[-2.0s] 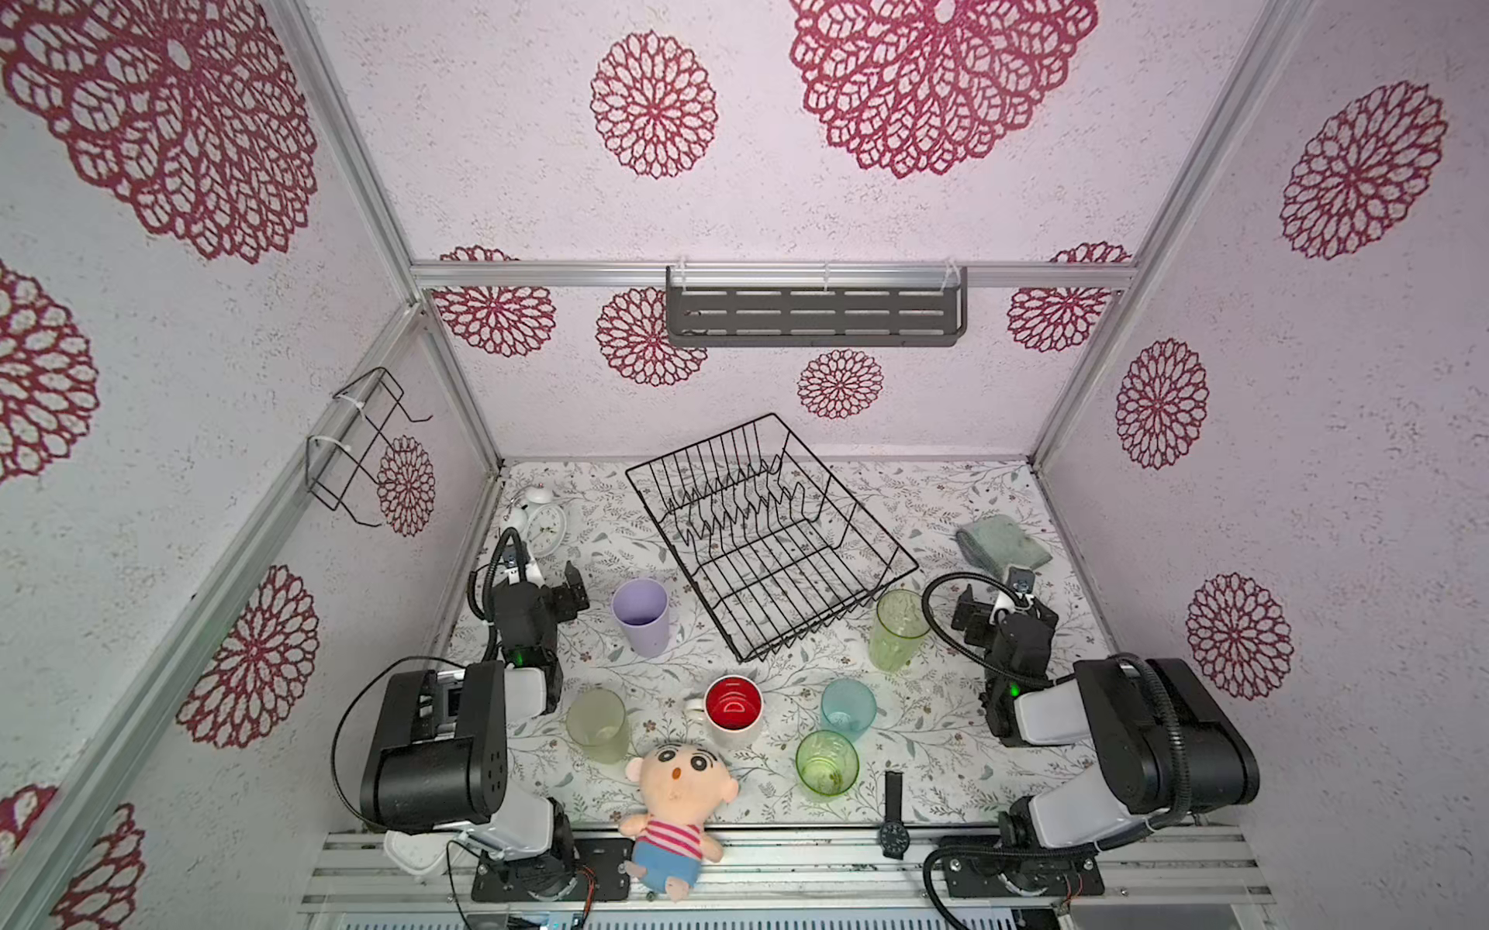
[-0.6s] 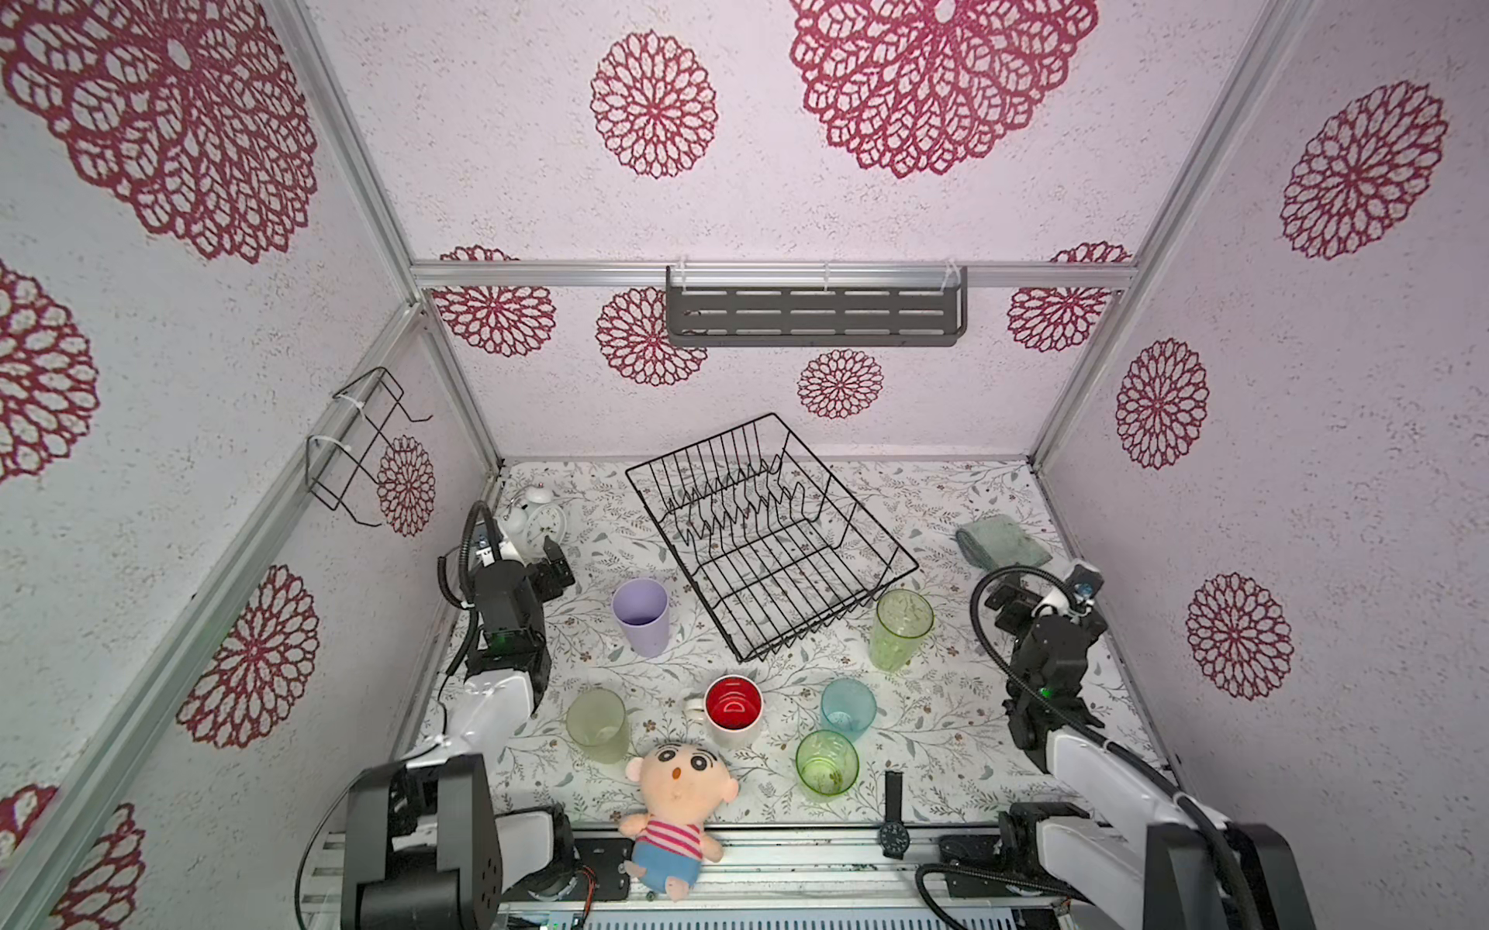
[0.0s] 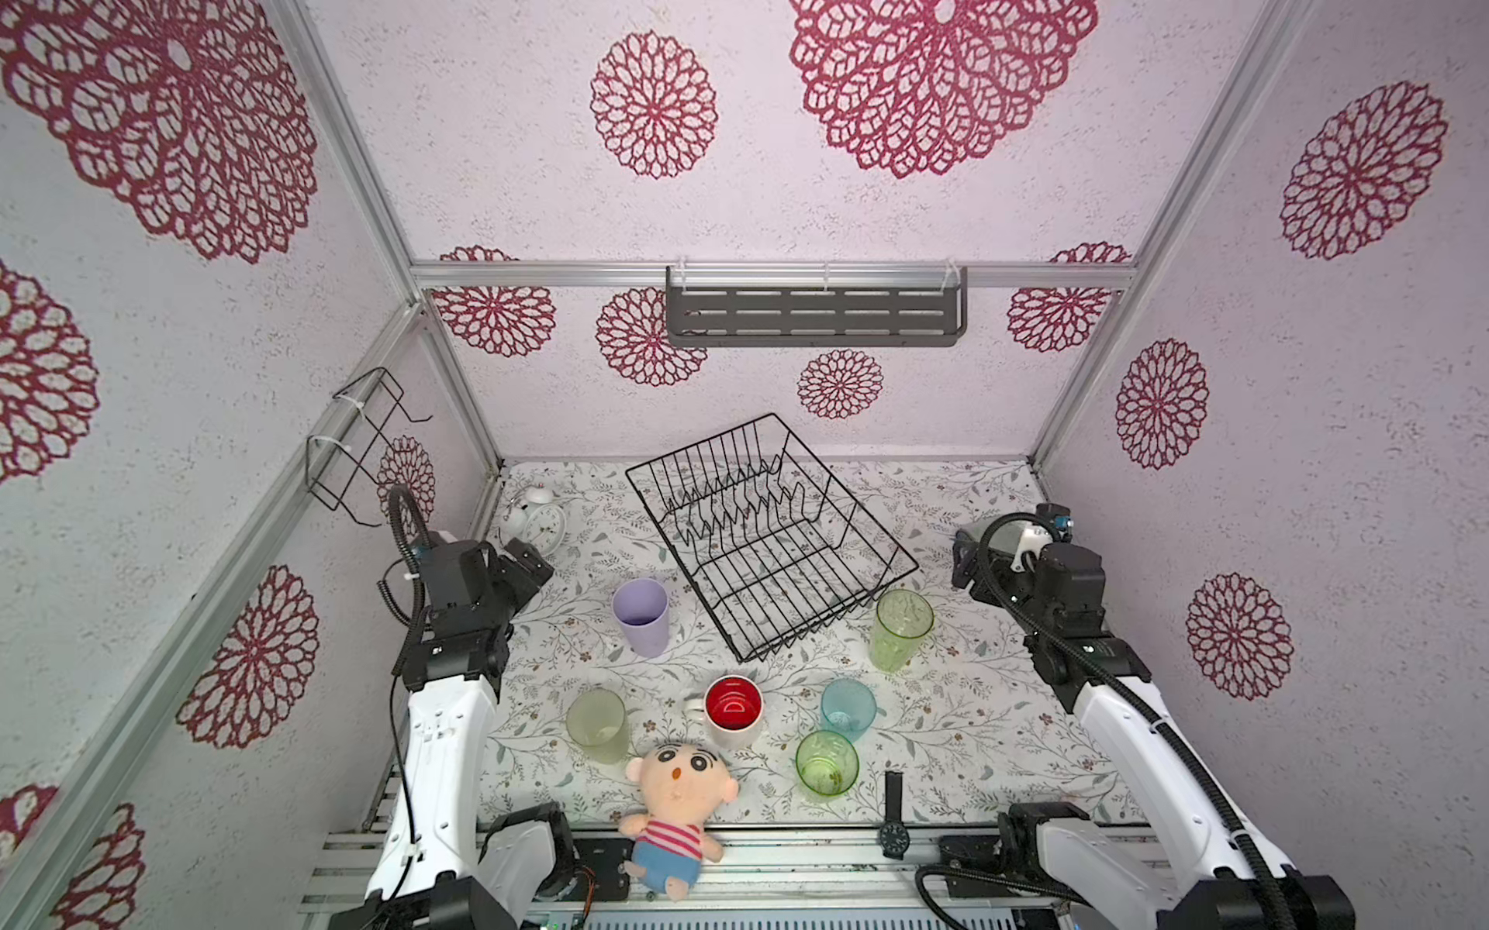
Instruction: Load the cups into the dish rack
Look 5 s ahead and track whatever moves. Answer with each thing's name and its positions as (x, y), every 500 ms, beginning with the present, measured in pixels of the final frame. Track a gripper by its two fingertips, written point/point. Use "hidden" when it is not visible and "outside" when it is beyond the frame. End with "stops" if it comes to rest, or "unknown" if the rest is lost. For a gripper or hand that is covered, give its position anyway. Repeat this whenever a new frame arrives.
lilac plastic cup: (642, 616) (642, 616) (640, 616) (634, 573) (675, 518) (756, 511) (796, 505) (796, 511) (796, 517) stops
robot's left gripper: (490, 593)/(534, 548) (574, 621)/(625, 588) (607, 625)/(623, 616) (611, 588)/(615, 586) (650, 527)/(652, 526) (733, 519)/(735, 518) (774, 513)/(775, 512) (771, 527)/(773, 526) (780, 529)/(781, 528) (781, 529)/(782, 528) (755, 538)/(763, 527)
robot's right gripper: (955, 546)/(1007, 561) (939, 560)/(990, 573) (941, 566)/(992, 579) (942, 563)/(994, 577) (899, 523)/(925, 535) (842, 525)/(845, 540) (852, 496)/(842, 517) (860, 497)/(846, 522) (821, 506)/(813, 531) (806, 500)/(800, 518) (799, 505)/(803, 523)

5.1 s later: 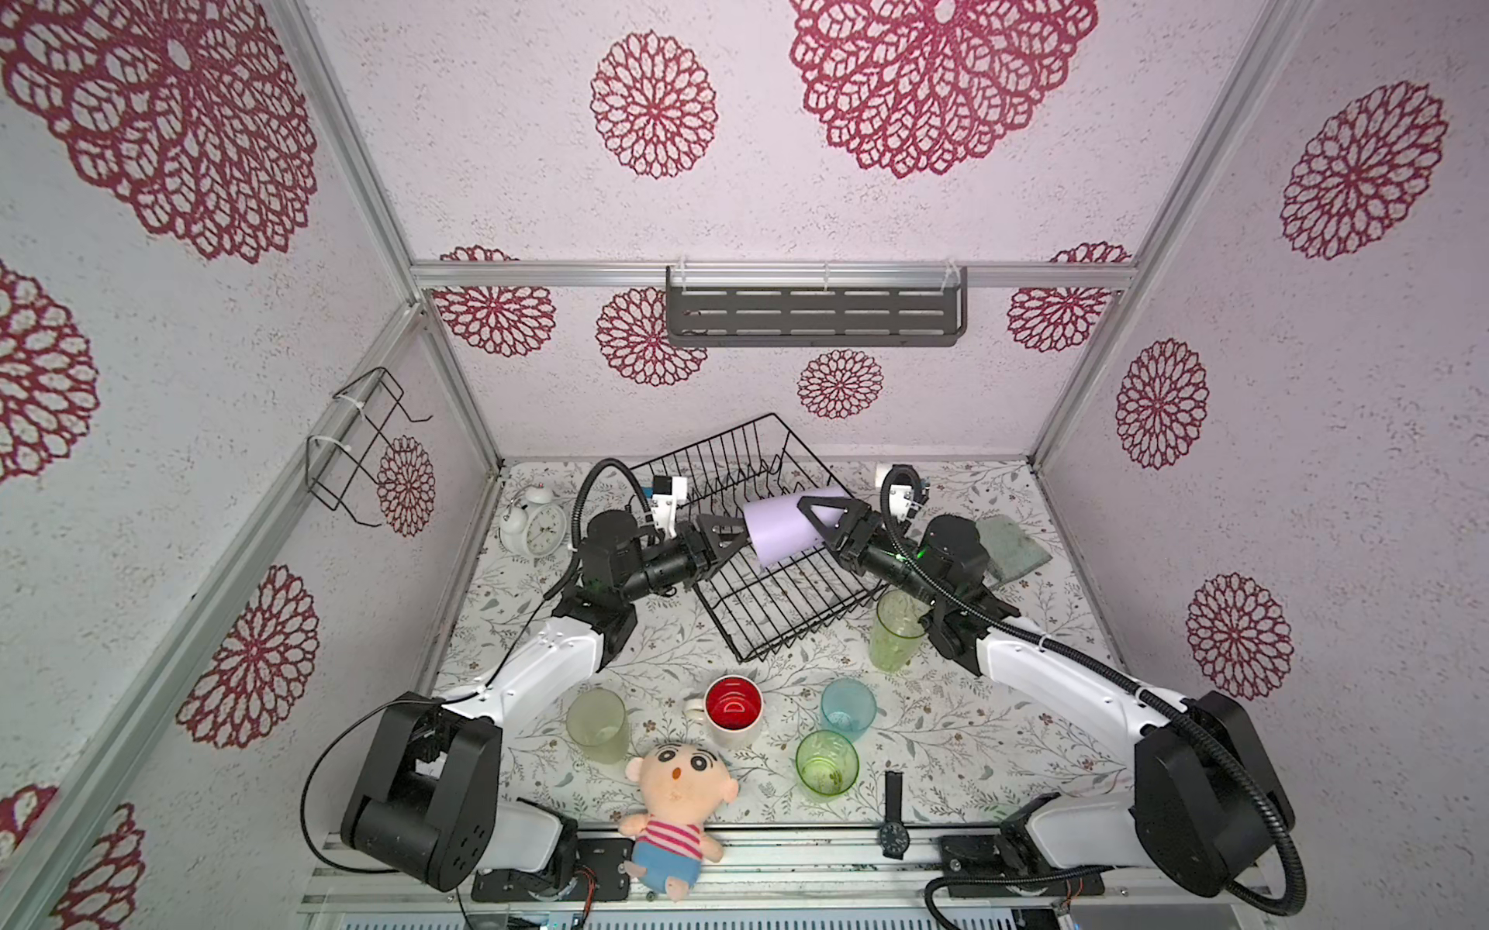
pale yellow frosted cup: (598, 723) (598, 723) (598, 723) (598, 723) (598, 723) (598, 723) (598, 723) (598, 723) (600, 718) (605, 688) (628, 607)
robot's left gripper: (744, 538)/(753, 525) (690, 549)/(705, 532) (620, 600)/(652, 566) (575, 676)/(614, 627) (540, 727)/(584, 668) (528, 756)/(568, 703) (529, 762)/(565, 714) (554, 766)/(586, 726) (564, 754)/(592, 717) (590, 724)/(593, 720) (608, 625)/(611, 622)
robot's right gripper: (802, 501)/(810, 518) (805, 480)/(836, 486) (802, 489)/(840, 482) (795, 516)/(831, 504) (794, 511)/(830, 500) (788, 508)/(829, 496) (790, 503)/(840, 491) (796, 468)/(848, 457) (797, 502)/(846, 493) (818, 507)/(869, 501) (830, 514)/(881, 512)

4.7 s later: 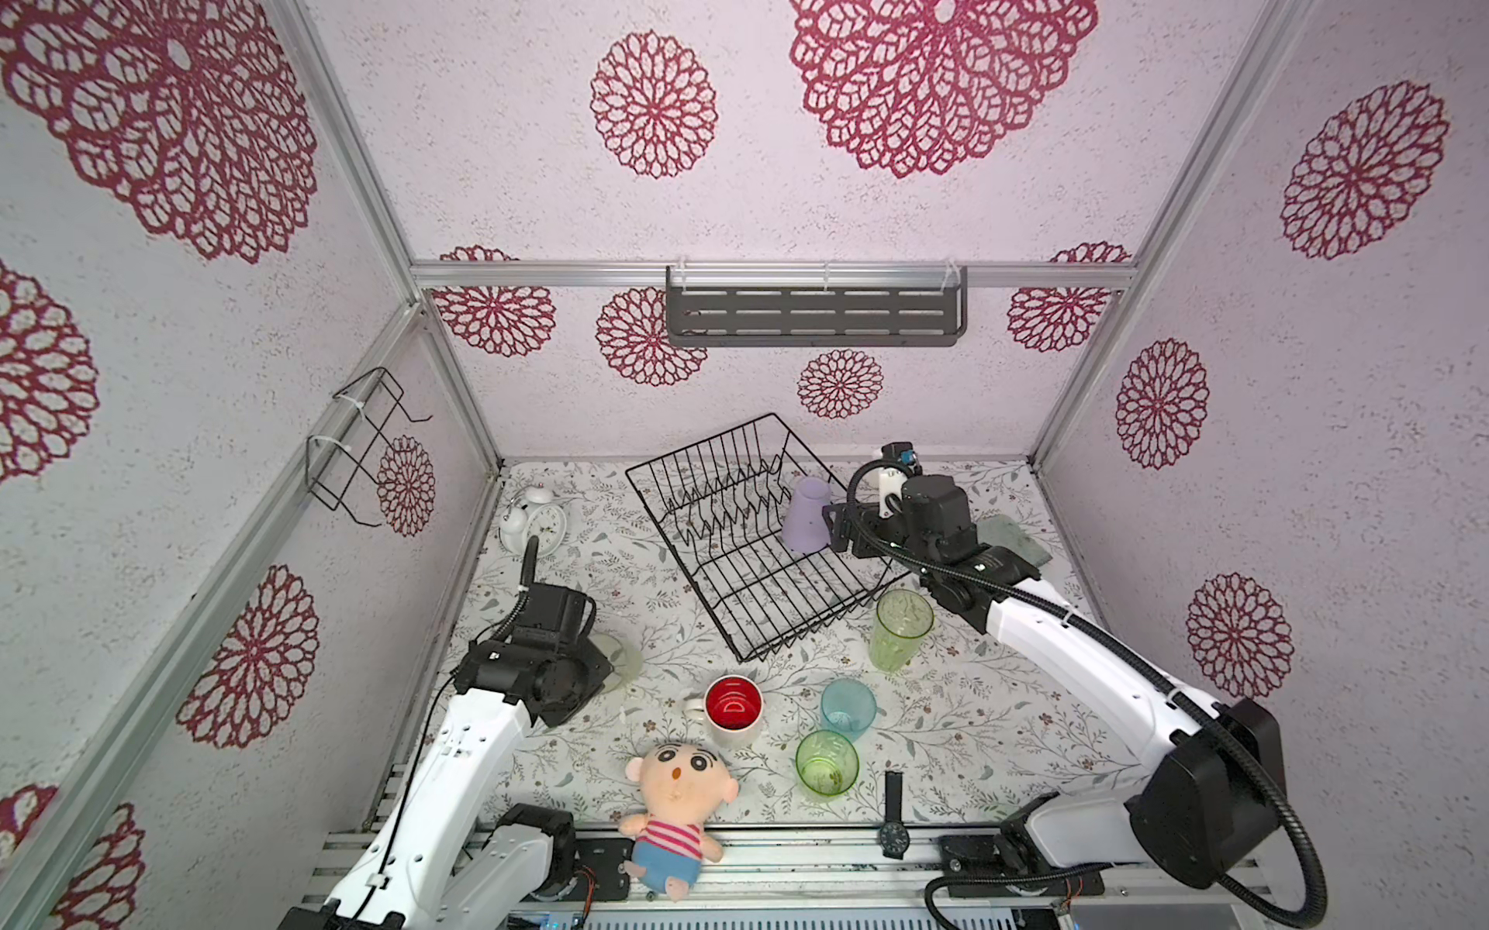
pale yellow frosted cup: (605, 663) (649, 558) (698, 511) (740, 512) (746, 517) (752, 522) (757, 525) (758, 525) (765, 528) (804, 539) (837, 545)
robot's left gripper: (591, 686)/(594, 683) (633, 575)/(636, 572) (686, 516)/(688, 514) (729, 521)/(731, 519) (748, 533)/(750, 532) (748, 532)/(750, 531) (747, 531)/(748, 529) (749, 531)/(751, 529) (735, 539)/(753, 527) (699, 569)/(725, 553) (673, 586)/(705, 571)
robot's right gripper: (826, 510)/(878, 507) (829, 517)/(877, 515) (809, 512)/(837, 514) (791, 506)/(789, 524) (782, 490)/(766, 512) (775, 496)/(763, 514) (770, 498)/(760, 521) (769, 498)/(760, 519) (777, 503)/(768, 523) (808, 517)/(817, 538) (839, 519)/(876, 524)

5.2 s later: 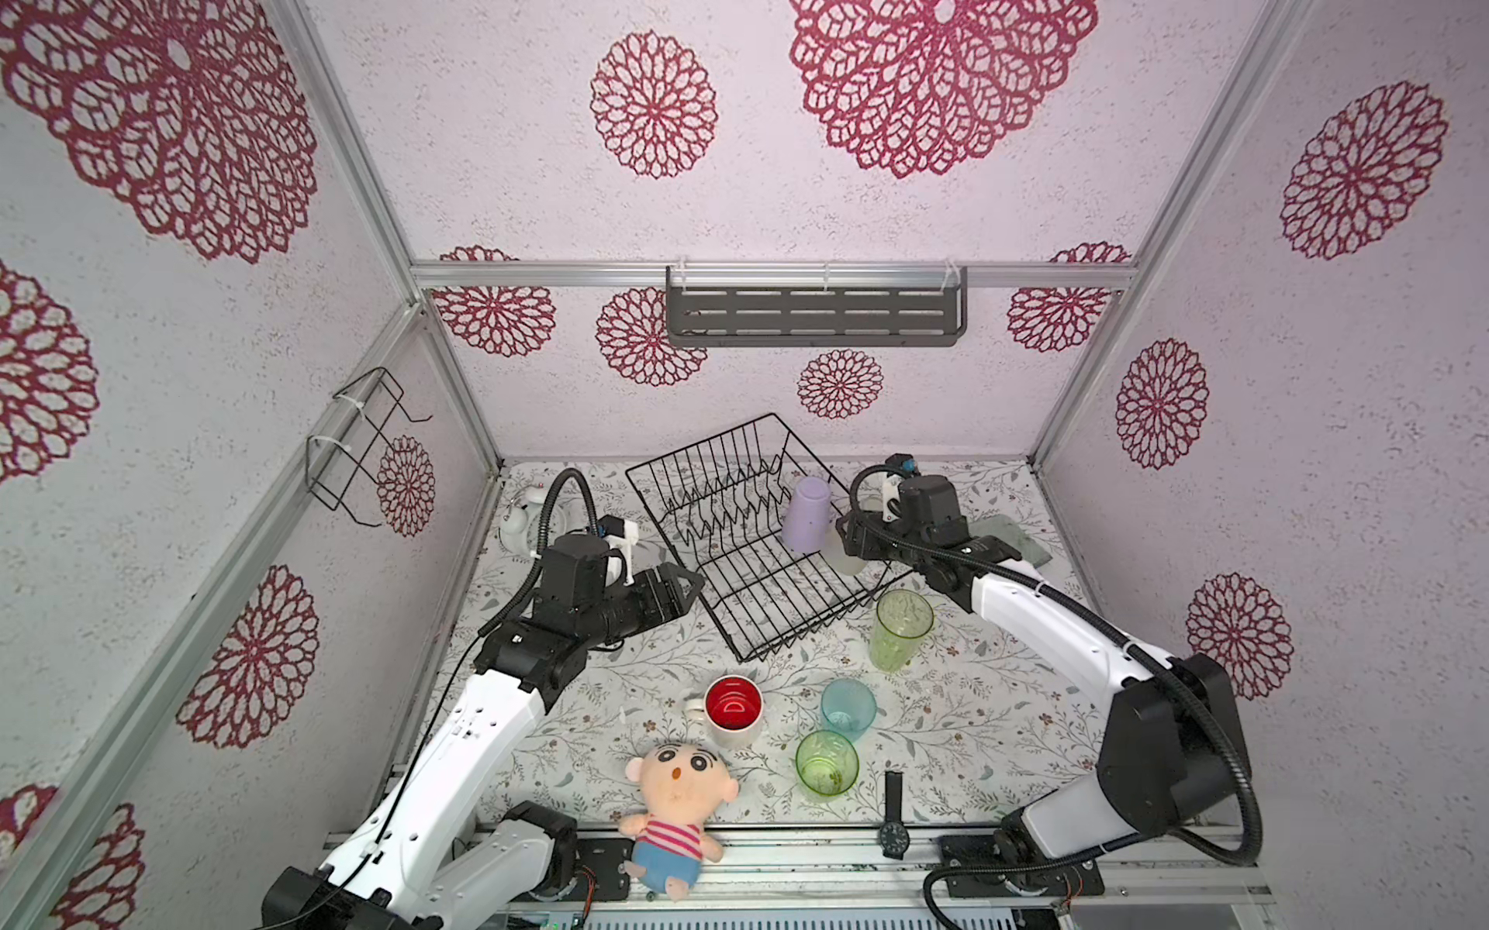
white mug with red interior: (731, 709) (731, 709) (731, 709) (731, 709) (731, 709) (731, 709) (731, 709) (727, 705) (719, 705) (703, 693) (680, 641)
robot's left gripper: (669, 595)/(702, 580) (656, 610)/(693, 595) (654, 610)/(691, 596) (653, 612)/(690, 598) (672, 653)/(708, 643) (694, 705)/(732, 705) (700, 695)/(731, 699) (695, 701)/(715, 704) (694, 706)/(700, 707) (677, 693)/(683, 694) (654, 645)/(660, 643)
robot's right gripper: (839, 524)/(878, 525) (819, 539)/(858, 531) (823, 548)/(861, 537) (822, 555)/(864, 542) (827, 537)/(876, 525) (884, 520)/(948, 517) (903, 520)/(967, 522) (905, 533)/(967, 538) (904, 534)/(966, 541) (903, 536)/(964, 542) (881, 542)/(936, 541)

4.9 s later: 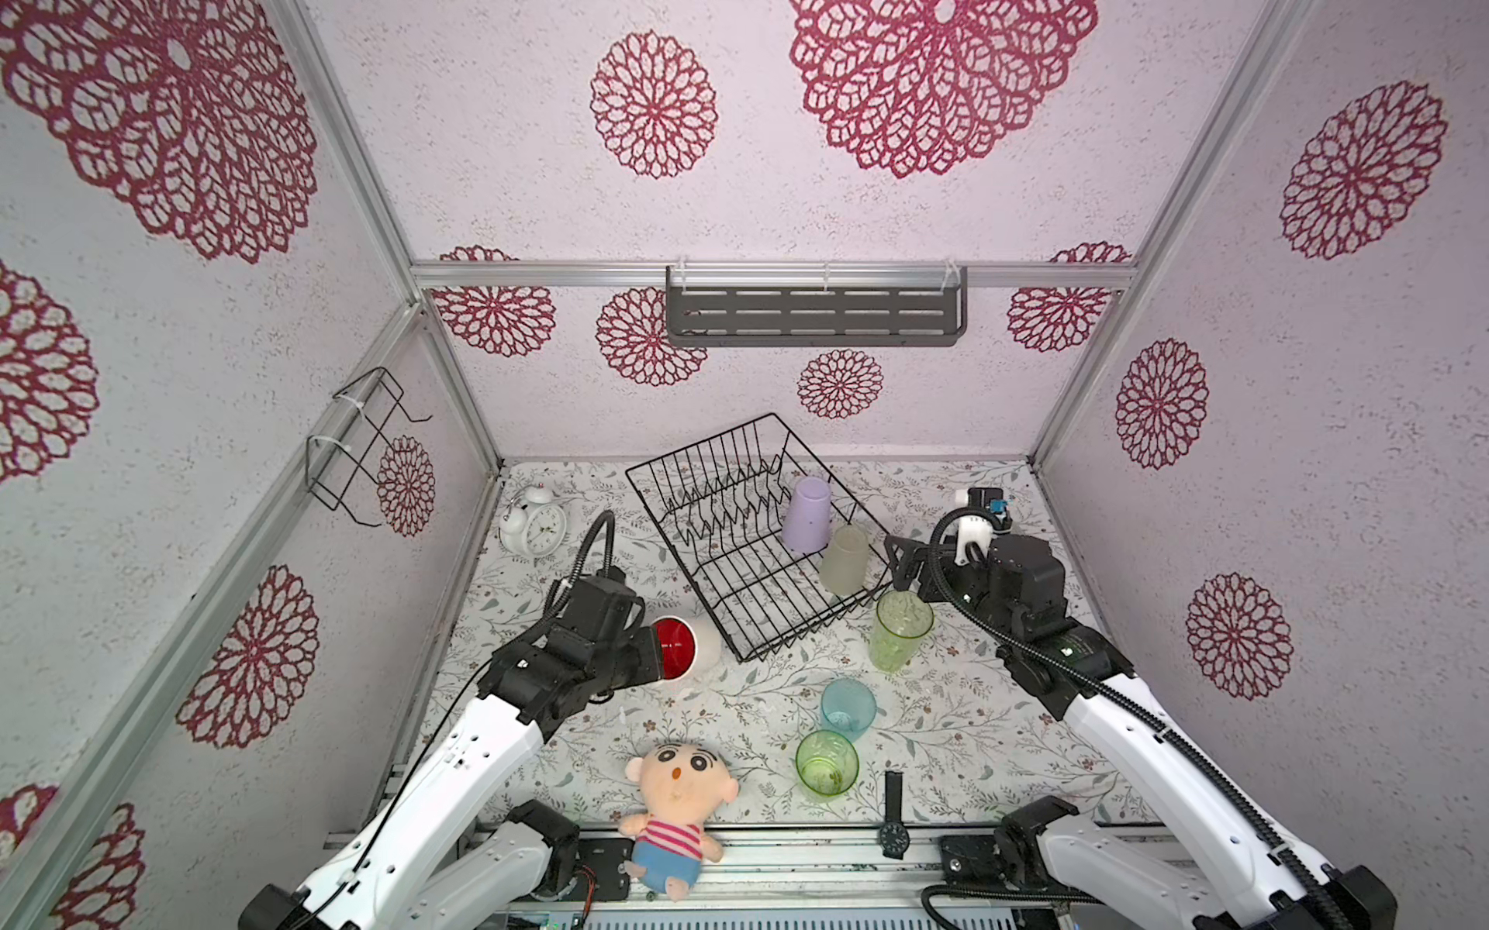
white mug with red interior: (677, 649) (701, 592) (745, 568) (775, 577) (792, 579) (796, 575) (785, 566) (769, 548) (754, 513) (758, 533) (763, 544)
robot's left gripper: (656, 653)/(661, 652) (677, 599)/(682, 597) (730, 567)/(732, 566) (771, 588)/(773, 586) (780, 584)/(781, 583) (789, 581)/(790, 580) (785, 575)/(788, 572) (714, 572)/(726, 554) (608, 616)/(650, 584) (573, 646)/(624, 611) (572, 649)/(624, 614)
robot's right gripper: (888, 540)/(945, 541) (844, 547)/(876, 539) (810, 607)/(821, 566) (783, 634)/(788, 585) (777, 624)/(777, 594) (770, 619)/(769, 604) (764, 613)/(764, 604) (765, 593)/(768, 586) (771, 556)/(778, 552) (776, 571)/(783, 567) (773, 569)/(781, 565)

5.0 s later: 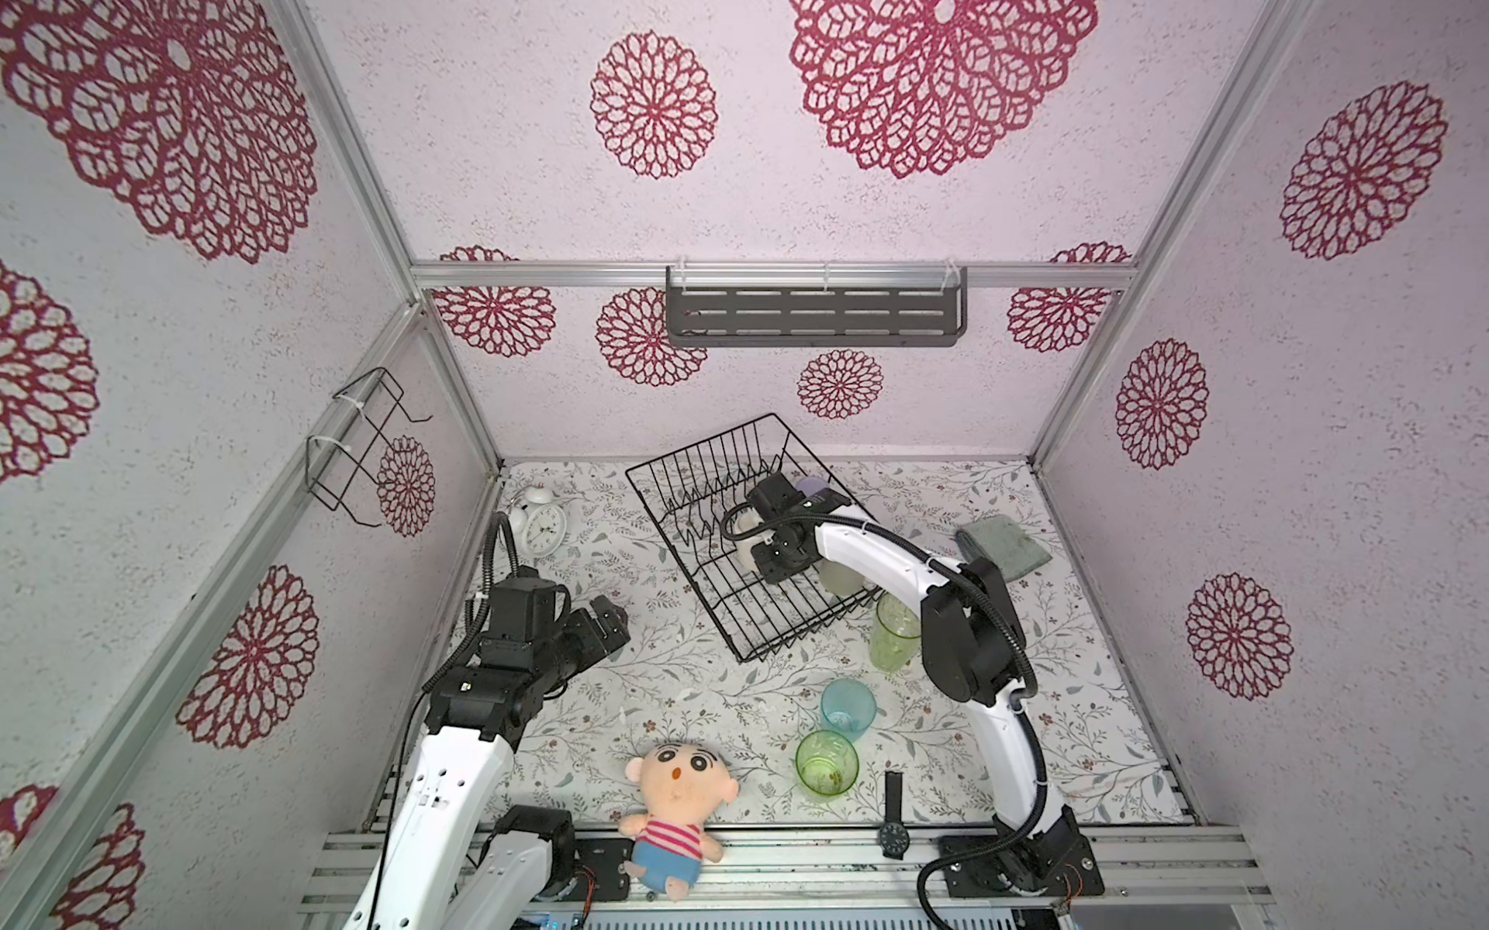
teal translucent cup: (847, 709) (847, 709) (847, 709) (847, 709) (847, 709) (847, 709) (834, 700) (813, 639) (756, 589) (746, 570) (734, 563)
robot's left gripper: (572, 649)/(624, 615) (590, 638)/(639, 608) (653, 631)/(699, 617) (742, 639)/(792, 650) (788, 666)/(840, 691) (809, 691)/(844, 710) (811, 689)/(814, 690) (797, 634)/(801, 635) (728, 592)/(730, 591) (731, 575)/(731, 574) (719, 570)/(720, 569)
robot's right gripper: (773, 569)/(781, 565) (767, 568)/(783, 561) (801, 549)/(835, 537) (919, 568)/(985, 575) (976, 565)/(1041, 588) (975, 565)/(1039, 587) (961, 564)/(1024, 585) (951, 562)/(1010, 583) (863, 536)/(895, 541) (789, 548)/(798, 577) (772, 533)/(773, 566)

